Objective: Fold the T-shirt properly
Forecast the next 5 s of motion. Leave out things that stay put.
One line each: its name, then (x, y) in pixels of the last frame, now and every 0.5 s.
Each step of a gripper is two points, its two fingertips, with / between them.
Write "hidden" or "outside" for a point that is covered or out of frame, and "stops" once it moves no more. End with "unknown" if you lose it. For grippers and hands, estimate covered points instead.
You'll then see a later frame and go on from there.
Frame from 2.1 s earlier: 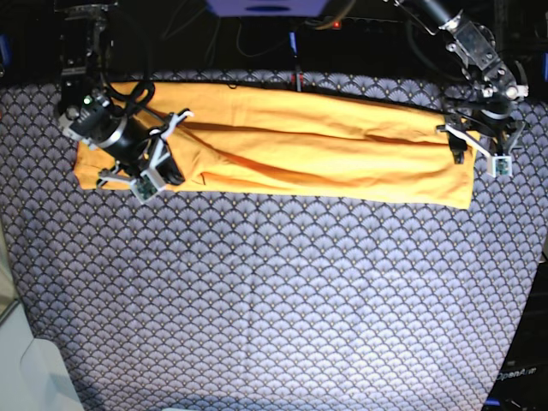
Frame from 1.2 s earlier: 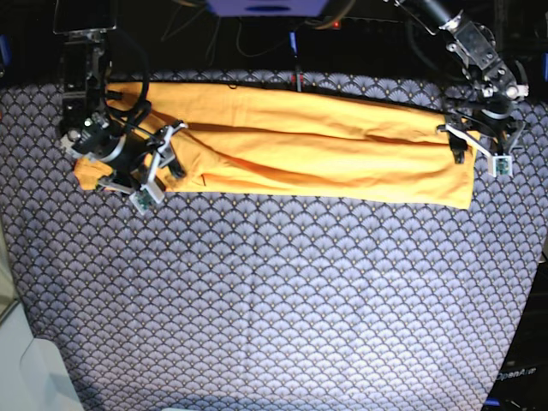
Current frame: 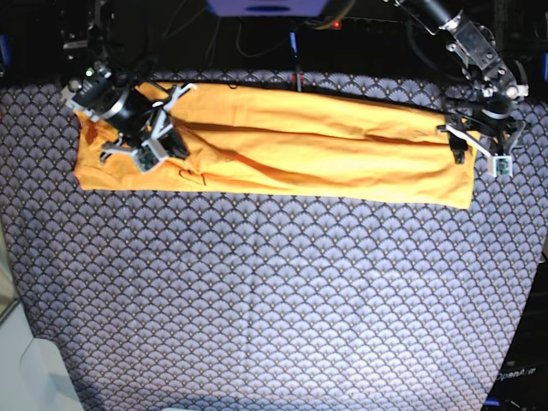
robot's right gripper: (188, 153)/(187, 154) (203, 117)/(202, 118) (190, 133)/(189, 133) (180, 138)/(162, 150) (181, 160)/(163, 173) (197, 151)/(179, 165) (198, 151)/(181, 164) (190, 145)/(189, 147) (202, 104)/(200, 106) (212, 88)/(203, 95) (204, 80)/(183, 96)

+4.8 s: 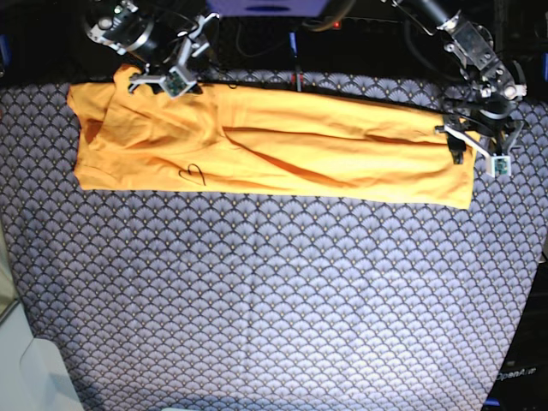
yellow T-shirt: (271, 143) (272, 144) (272, 144) (272, 144) (273, 144) (273, 145) (273, 146) (272, 146) (264, 153) (236, 146) (232, 146)
robot's left gripper: (486, 161)/(455, 162) (486, 161)/(455, 162) (488, 167)/(457, 168) (487, 166)/(457, 168) (491, 174)/(461, 175) (481, 172)/(452, 174) (475, 174)/(447, 177) (458, 176)/(455, 176) (429, 208)/(425, 207) (315, 181)/(312, 179) (275, 175)/(272, 174)
robot's right gripper: (224, 72)/(204, 88) (150, 105)/(128, 118) (128, 120)/(106, 131) (101, 130)/(79, 137) (111, 130)/(90, 136) (114, 130)/(93, 137) stops

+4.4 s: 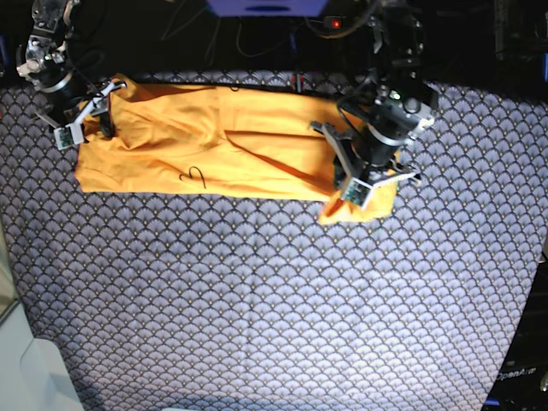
yellow T-shirt: (236, 146) (233, 146) (229, 145) (226, 145) stops
robot's left gripper: (335, 186)/(332, 184) (273, 176)/(270, 174) (278, 166)/(275, 164) (268, 169)/(241, 158) (334, 183)/(306, 177) (305, 181)/(278, 176) (300, 184)/(273, 179) (302, 194)/(274, 188) (268, 173)/(241, 168) (286, 167)/(259, 164) (267, 163)/(240, 158)
robot's right gripper: (115, 131)/(94, 137) (115, 131)/(94, 137) (117, 131)/(96, 138) (120, 132)/(99, 139) (118, 135)/(97, 143) (115, 138)/(94, 145) (99, 150)/(78, 157) (84, 162)/(64, 168) stops

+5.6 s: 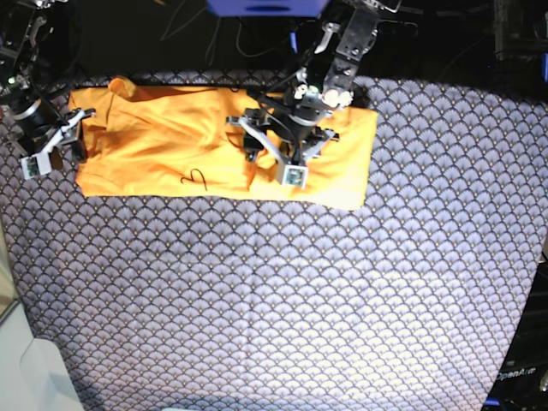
robot's left gripper: (272, 160)/(245, 155) (259, 162)/(257, 161) (224, 172)/(222, 172) (217, 170)/(215, 169) (226, 175)/(201, 169) (316, 163)/(294, 162) stops
robot's right gripper: (86, 160)/(65, 166) (86, 160)/(65, 166) (87, 159)/(66, 165) (87, 159)/(67, 165) (88, 159)/(67, 165) (91, 162)/(70, 167) (77, 169)/(58, 171) (80, 169)/(62, 171) (83, 153)/(68, 153) (92, 156)/(76, 157) (95, 155)/(80, 154)

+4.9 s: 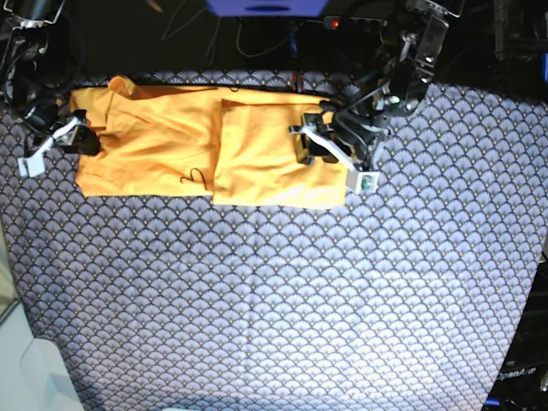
yellow T-shirt: (213, 145) (214, 145) (214, 145) (217, 145) (235, 145) (255, 145) (271, 147) (284, 148) stops
robot's left gripper: (318, 161)/(296, 160) (318, 161)/(296, 160) (319, 170)/(297, 170) (319, 188)/(295, 186) (350, 193)/(328, 194) (359, 185)/(336, 186) (391, 177)/(369, 181) (413, 167)/(392, 172) (412, 164)/(391, 169) (412, 163)/(391, 169) (425, 162)/(405, 169)
robot's right gripper: (96, 152)/(80, 151) (106, 155)/(90, 155) (103, 151)/(101, 151) (106, 161)/(103, 161) (156, 151)/(154, 153) (208, 155)/(206, 158) (248, 171)/(246, 174) (301, 180)/(299, 183) (335, 167)/(333, 169) (332, 178)/(329, 182) (330, 173)/(319, 196)

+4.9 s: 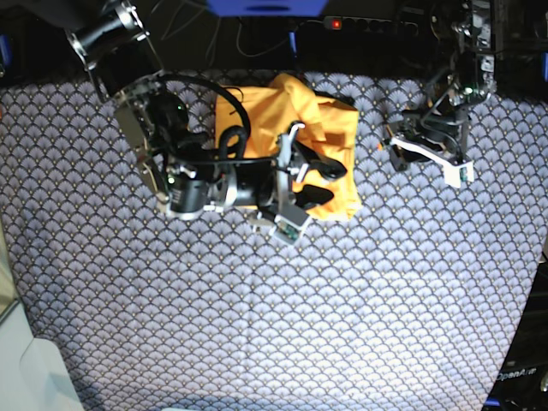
yellow T-shirt: (286, 150) (286, 150) (286, 150) (286, 150) (288, 150) (288, 150) (288, 150) (286, 151) (281, 157) (277, 162) (277, 164)
robot's left gripper: (412, 163)/(392, 169) (454, 162)/(434, 169) (460, 160)/(441, 167) (463, 162)/(444, 169) (461, 170)/(442, 177) (425, 155)/(425, 155) (383, 126)/(383, 126) (358, 120)/(358, 120) (341, 139)/(341, 138) (346, 190)/(346, 189) (391, 163)/(391, 163)
robot's right gripper: (341, 170)/(330, 192) (262, 187)/(253, 202) (254, 164)/(253, 165) (300, 124)/(300, 125) (284, 135)/(283, 136) (175, 191)/(175, 192) (185, 190)/(184, 191) (185, 190)/(184, 191) (184, 190)/(183, 190) (186, 182)/(186, 183) (179, 207)/(178, 208)

